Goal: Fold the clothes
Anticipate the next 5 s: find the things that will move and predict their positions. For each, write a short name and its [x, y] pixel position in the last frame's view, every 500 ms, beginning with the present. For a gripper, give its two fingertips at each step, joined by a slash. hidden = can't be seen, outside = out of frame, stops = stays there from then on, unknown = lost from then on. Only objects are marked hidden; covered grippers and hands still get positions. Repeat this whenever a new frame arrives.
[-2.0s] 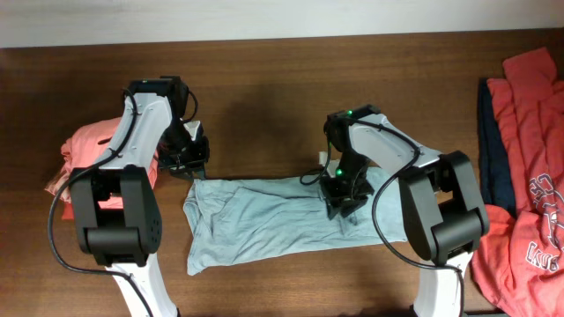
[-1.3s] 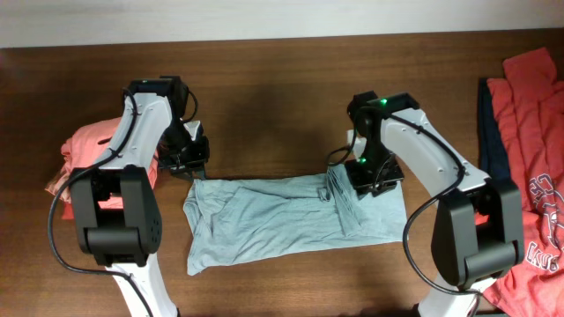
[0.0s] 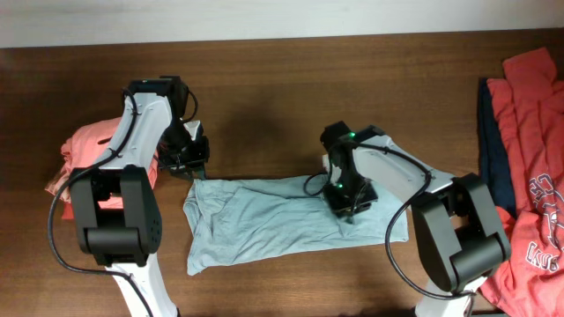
light blue shirt: [295, 217] [295, 217] [295, 217] [295, 217] [295, 217] [295, 217] [295, 217] [297, 217] [298, 212] [238, 191] [261, 195]
robot's left gripper: [194, 180]/[204, 178] [194, 180]/[204, 178] [194, 180]/[204, 178] [194, 180]/[204, 178] [193, 182]/[204, 180] [185, 191]/[207, 187] [186, 223]/[210, 218] [208, 224]/[213, 222] [206, 207]/[206, 207] [154, 163]/[154, 163] [222, 151]/[222, 151]
robot's right gripper: [337, 219]/[348, 215] [310, 234]/[319, 229] [342, 190]/[353, 185] [353, 201]/[365, 198] [326, 209]/[337, 205] [342, 193]/[365, 186] [370, 185]/[395, 180] [370, 185]/[395, 180] [373, 185]/[397, 179] [374, 184]/[398, 179] [400, 179]/[424, 178]

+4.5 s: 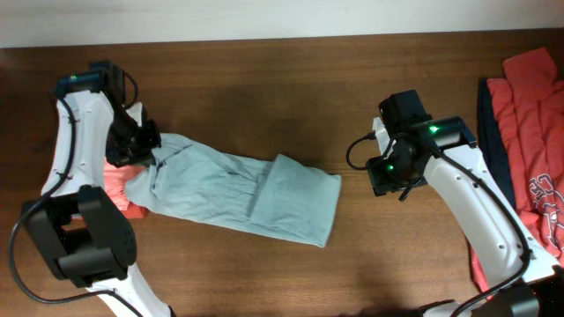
light blue shirt: [238, 191] [261, 195] [271, 197] stops
robot's left gripper: [154, 163]/[154, 163] [222, 151]/[222, 151] [279, 171]/[281, 172] [287, 186]/[290, 187] [298, 195]/[307, 199] [236, 133]/[254, 136] [212, 150]/[230, 151] [214, 168]/[231, 169] [223, 171]/[240, 172] [228, 176]/[247, 178] [228, 177]/[247, 179]
robot's right gripper: [374, 184]/[398, 179] [400, 179]/[424, 178] [402, 179]/[426, 179] [402, 179]/[426, 179] [401, 179]/[426, 179] [368, 182]/[394, 179] [307, 204]/[330, 195] [285, 222]/[307, 213] [287, 224]/[307, 218] [297, 230]/[305, 227] [288, 233]/[304, 229]

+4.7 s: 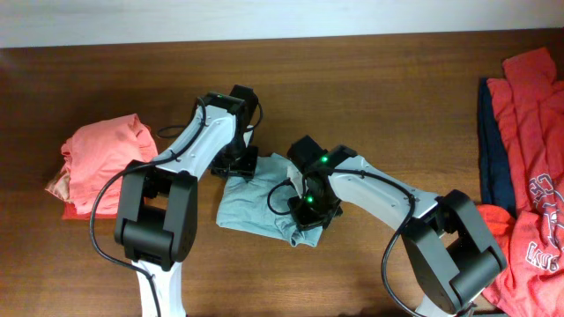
light blue shirt: [271, 199] [271, 199] [271, 199] [273, 200] [278, 199] [287, 191] stops
robot's left gripper: [228, 177]/[247, 179] [228, 177]/[247, 179] [227, 177]/[248, 179] [227, 177]/[248, 179] [225, 183]/[245, 185] [220, 201]/[234, 202] [229, 153]/[251, 156] [236, 138]/[261, 142] [237, 143]/[261, 146] [242, 143]/[266, 146] [244, 156]/[267, 160]
robot's right gripper: [297, 229]/[304, 227] [285, 232]/[302, 227] [284, 235]/[299, 231] [301, 244]/[302, 244] [320, 244]/[321, 244] [337, 220]/[343, 219] [352, 183]/[364, 182] [351, 196]/[371, 195] [330, 215]/[349, 206] [326, 214]/[336, 208] [321, 223]/[325, 222]

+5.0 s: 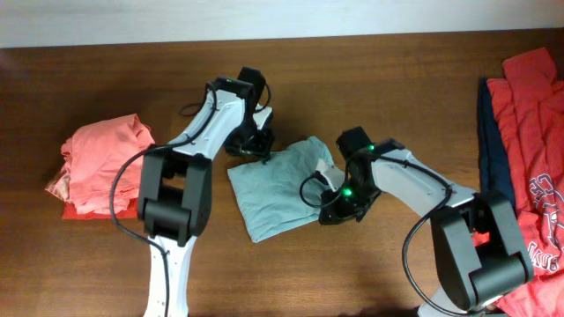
light blue shirt: [288, 188] [285, 196] [284, 199] [284, 199] [286, 201] [274, 188] [226, 166] [170, 147] [152, 133] [126, 144] [118, 154]
robot's left gripper: [244, 156]/[267, 160] [241, 185]/[249, 186] [239, 157]/[258, 159] [248, 134]/[282, 139] [273, 162]/[295, 164] [282, 168]/[283, 168] [200, 127]/[202, 127] [164, 114]/[166, 113] [148, 104]/[150, 103] [120, 114]/[122, 113] [74, 148]/[86, 143]
robot's right gripper: [321, 223]/[325, 222] [329, 204]/[336, 202] [346, 204]/[355, 203] [356, 197]/[376, 194] [358, 197]/[378, 195] [361, 199]/[380, 196] [384, 196]/[405, 195] stops

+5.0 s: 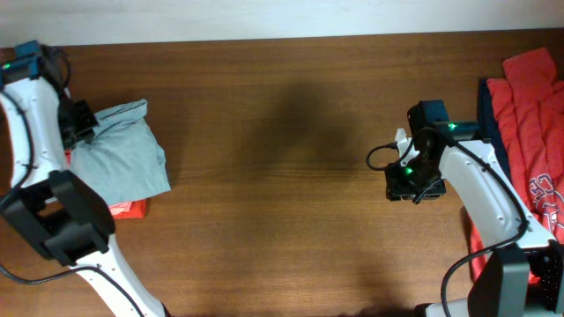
robot's left gripper: [74, 148]/[86, 143] [43, 158]/[62, 145] [32, 104]/[54, 92] [130, 79]/[167, 81] [166, 79]/[216, 92] [165, 99]/[213, 110] [158, 160]/[208, 172] [160, 209]/[207, 220] stops
robot's right gripper: [388, 196]/[408, 195] [388, 196]/[408, 196] [388, 195]/[408, 195] [368, 165]/[408, 164] [373, 120]/[415, 117] [394, 147]/[442, 147] [412, 208]/[464, 211] [414, 213]/[466, 215] [415, 227]/[467, 229] [422, 225]/[478, 221] [401, 192]/[451, 187]

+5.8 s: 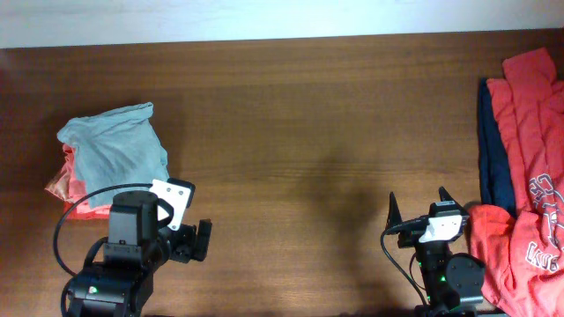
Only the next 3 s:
robot's left gripper: [160, 210]/[207, 221] [160, 210]/[207, 221] [157, 193]/[206, 203] [157, 193]/[207, 201] [159, 199]/[207, 206] stops

